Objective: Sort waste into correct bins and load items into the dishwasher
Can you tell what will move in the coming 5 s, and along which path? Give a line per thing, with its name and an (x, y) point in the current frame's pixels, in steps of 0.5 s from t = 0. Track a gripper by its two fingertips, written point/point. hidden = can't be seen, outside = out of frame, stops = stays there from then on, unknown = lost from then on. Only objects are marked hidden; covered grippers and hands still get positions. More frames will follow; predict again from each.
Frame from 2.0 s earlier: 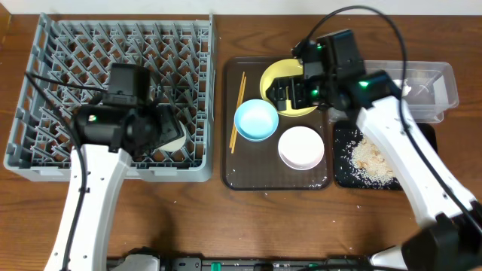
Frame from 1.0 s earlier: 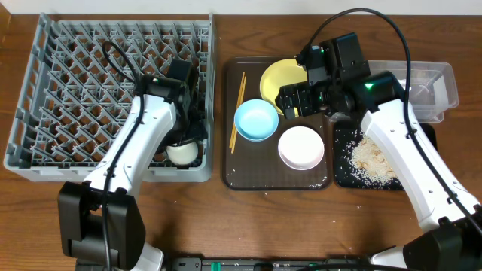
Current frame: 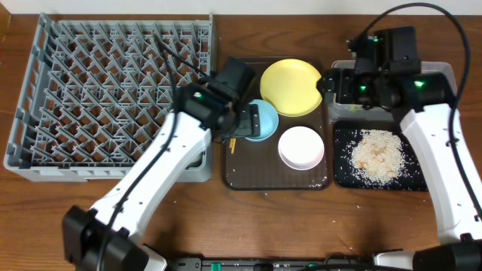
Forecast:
pale pink bowl: (301, 148) (301, 148) (301, 148) (301, 148) (301, 148) (301, 148) (285, 135) (270, 123) (195, 92) (160, 81) (155, 99)
robot's left gripper: (219, 125)/(253, 124) (256, 137)/(284, 139) (265, 150)/(285, 151) (272, 150)/(282, 150) (274, 148)/(284, 148) (278, 148)/(282, 148) (277, 150)/(278, 150) (237, 112)/(238, 112) (159, 80)/(160, 80) (152, 79)/(153, 79) (147, 95)/(148, 95)
robot's right gripper: (318, 85)/(350, 87) (325, 90)/(358, 92) (326, 90)/(359, 93) stops

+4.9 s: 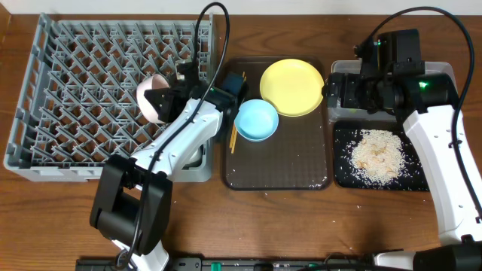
pale pink bowl: (154, 99) (163, 99) (159, 103) (159, 102) (167, 104) (179, 113) (188, 119) stops
light blue bowl: (256, 120) (256, 120) (256, 120) (256, 120) (256, 120) (256, 120) (256, 120) (256, 120) (258, 122) (278, 137) (276, 140)
robot's left gripper: (146, 94)/(147, 94) (154, 96)/(155, 96) (151, 103)/(152, 103) (150, 100)/(151, 100) (164, 100)/(166, 100) (177, 114)/(192, 116) (216, 104)/(240, 103) (236, 115)/(258, 113) (250, 128)/(271, 128) (275, 147)/(296, 149) (253, 122)/(275, 124)

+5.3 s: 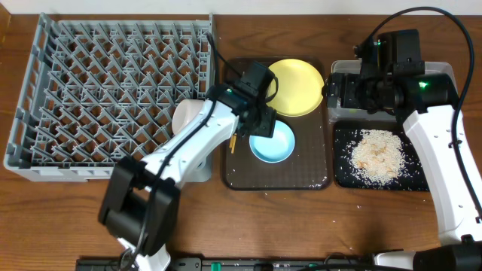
light blue bowl: (272, 141) (272, 141) (273, 142) (273, 142) (273, 142) (275, 139) (256, 108) (208, 67) (171, 48) (165, 52) (165, 56)
robot's left gripper: (250, 124)/(271, 128) (253, 138)/(259, 140) (245, 120)/(247, 121) (237, 103)/(250, 105) (248, 133)/(264, 134) (261, 143)/(262, 143) (245, 112)/(246, 112) (177, 57)/(178, 57) (153, 50)/(154, 50) (151, 54)/(152, 54) (151, 57)/(152, 57)

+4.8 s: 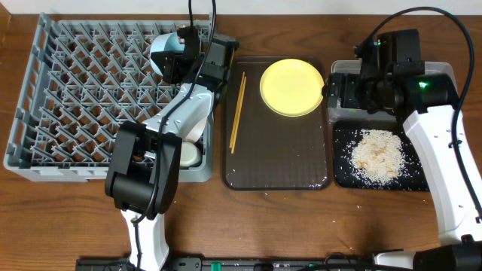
light blue bowl: (167, 54) (163, 58) (176, 63) (184, 73) (191, 80) (191, 80) (191, 80) (191, 80) (191, 80) (191, 80) hidden
yellow plate: (291, 87) (291, 87) (291, 87) (291, 87) (291, 87) (291, 87) (291, 87) (294, 86) (301, 84) (302, 86) (293, 70)
robot's left gripper: (152, 56)/(153, 56) (148, 58)/(149, 58) (165, 63)/(168, 63) (173, 63)/(183, 66) (203, 68)/(217, 74) (245, 86)/(265, 86) (258, 100)/(277, 94) (264, 101)/(279, 95) (273, 95)/(278, 93) (273, 93)/(274, 93) (254, 80)/(255, 79)

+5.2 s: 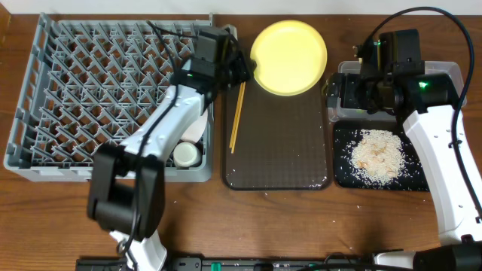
yellow plate: (288, 58) (234, 39) (160, 27) (140, 36) (140, 42) hidden (151, 50) stops
robot's left gripper: (253, 62)/(254, 62) (178, 38)/(180, 38) (115, 23)/(116, 22) (114, 27)/(115, 27) (115, 33)/(122, 34) (111, 29)/(136, 30) (161, 39)/(192, 45) (232, 89)/(258, 94) (238, 99)/(261, 103) (238, 103)/(261, 107) (238, 108)/(261, 113)

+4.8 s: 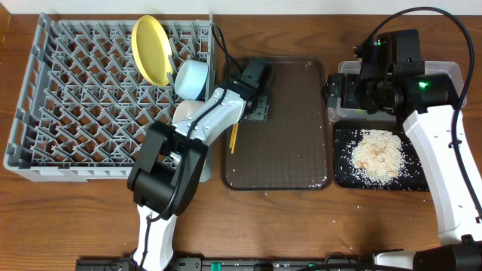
wooden chopstick: (239, 114) (252, 117) (261, 118) (259, 118) (258, 118) (261, 119) (248, 108) (169, 92) (160, 114) hidden hidden
robot's left gripper: (238, 105)/(261, 110) (240, 109)/(262, 114) (243, 104)/(265, 109) (258, 114)/(276, 120) (258, 115)/(272, 119) (264, 118)/(265, 118) (257, 104)/(258, 105) (166, 81)/(168, 81) (143, 95)/(160, 98) (196, 79)/(215, 82) (239, 100)/(256, 105)

